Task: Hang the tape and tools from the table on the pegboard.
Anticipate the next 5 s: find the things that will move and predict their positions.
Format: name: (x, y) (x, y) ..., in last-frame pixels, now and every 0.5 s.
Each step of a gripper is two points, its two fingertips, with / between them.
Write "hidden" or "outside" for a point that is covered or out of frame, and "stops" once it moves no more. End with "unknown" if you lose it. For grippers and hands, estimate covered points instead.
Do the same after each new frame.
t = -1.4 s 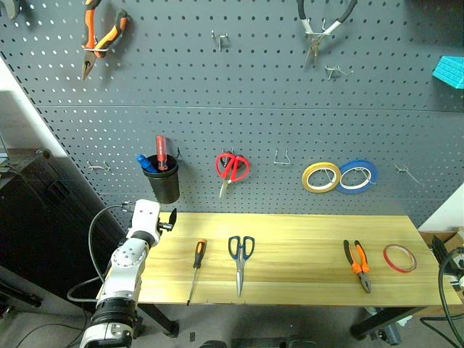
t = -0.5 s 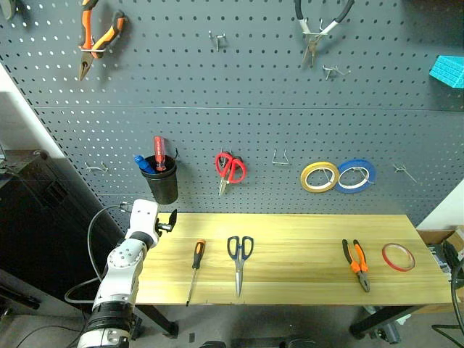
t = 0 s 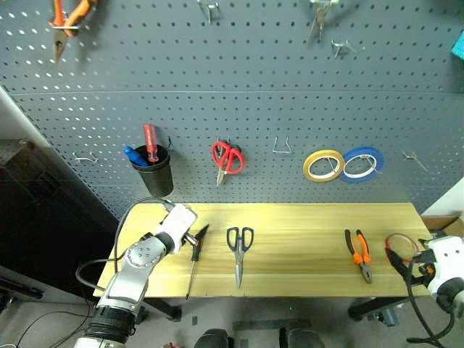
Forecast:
red tape roll: (402, 247) (404, 239) (407, 231) (409, 224) (407, 220) (425, 187) (449, 145) (444, 143) (437, 140) (431, 136) (430, 136)
orange and black pliers: (360, 255) (361, 248) (363, 241) (365, 236) (363, 235) (363, 233) (363, 233) (361, 232) (363, 232) stops
blue-handled scissors: (239, 252) (238, 246) (237, 240) (236, 235) stops
black and orange screwdriver: (194, 261) (192, 255) (189, 250) (187, 245) stops
left gripper: (209, 224)/(181, 212) (240, 234)/(219, 214) (271, 245)/(256, 216) (295, 253)/(286, 219) (304, 248)/(294, 213) (318, 235)/(306, 201) (337, 228)/(322, 191) (335, 228)/(322, 190) (306, 242)/(298, 205) (276, 255)/(274, 220) (280, 259)/(277, 222)
right gripper: (385, 248)/(419, 239) (385, 241)/(415, 232) (386, 233)/(411, 225) (389, 228)/(409, 220) (389, 225)/(395, 222) (403, 197)/(408, 194) (425, 154)/(431, 151) (418, 155)/(426, 152) (386, 193)/(400, 188) (353, 231)/(374, 223) (352, 231)/(375, 227)

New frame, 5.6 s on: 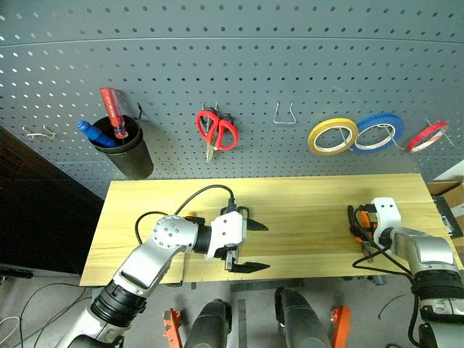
red tape roll: (428, 136) (428, 136) (428, 137) (423, 135) (419, 135) (415, 135) (413, 136) stops
orange and black pliers: (363, 233) (333, 209) (302, 165) (280, 82) (277, 90) (281, 103) (282, 109) (284, 110) stops
blue-handled scissors: (235, 233) (235, 233) (235, 234) (232, 235) (231, 235) (230, 236) (231, 236) (232, 237) (229, 239) (227, 243) (226, 246)
left gripper: (270, 266)/(268, 229) (260, 243)/(250, 211) (248, 213)/(230, 186) (250, 188)/(227, 163) (253, 178)/(231, 153) (248, 191)/(224, 171) (241, 238)/(216, 223) (247, 238)/(223, 232) (244, 235)/(224, 232) (241, 232)/(222, 230) (233, 223)/(213, 220)
right gripper: (355, 232)/(368, 229) (323, 213)/(337, 209) (289, 172)/(309, 166) (266, 90)/(299, 75) (262, 96)/(295, 82) (264, 132)/(299, 118) (262, 204)/(286, 186) (255, 244)/(274, 218) (258, 251)/(275, 223) (260, 250)/(278, 222) (262, 252)/(280, 224)

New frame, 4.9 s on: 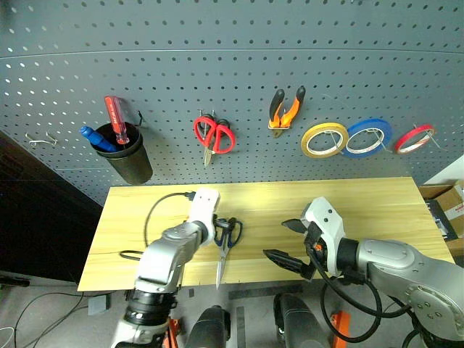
blue-handled scissors: (225, 246) (226, 246) (227, 246) (226, 241) (224, 229) (216, 198) (216, 163) (217, 149) stops
left gripper: (233, 221)/(212, 218) (232, 232)/(215, 229) (231, 243)/(218, 240) (225, 243)/(218, 241) (220, 234)/(217, 232) (210, 201)/(206, 198) (208, 171)/(204, 167) (219, 168)/(206, 160) (196, 222)/(178, 217) (193, 243)/(176, 239) (186, 242)/(182, 240)
right gripper: (263, 251)/(281, 223) (260, 255)/(277, 226) (256, 259)/(272, 228) (256, 251)/(274, 220) (257, 247)/(276, 216) (258, 236)/(279, 204) (261, 226)/(282, 194) (260, 215)/(282, 183) (243, 238)/(263, 208) (238, 261)/(252, 225) (239, 265)/(251, 227)

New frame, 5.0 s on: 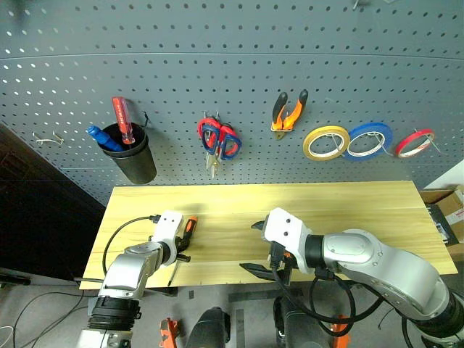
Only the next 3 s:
red tape roll: (414, 144) (418, 150) (418, 158) (418, 168) (422, 176) (411, 175) (410, 177)
orange and black pliers: (287, 115) (293, 119) (296, 127) (299, 136) (304, 141) (297, 144) (297, 145)
blue-handled scissors: (218, 149) (224, 150) (229, 154) (234, 160) (241, 163) (236, 166) (236, 167)
black and orange screwdriver: (184, 245) (190, 228) (181, 145) (144, 108) (146, 107) (154, 114) (165, 150)
left gripper: (186, 242)/(182, 240) (195, 225)/(191, 222) (188, 143)/(178, 140) (151, 105)/(139, 104) (151, 104)/(141, 103) (159, 112)/(150, 110) (173, 130)/(150, 132)
right gripper: (239, 265)/(251, 227) (245, 242)/(259, 204) (258, 218)/(270, 177) (261, 196)/(275, 155) (257, 195)/(270, 154) (254, 197)/(267, 156) (252, 196)/(268, 156)

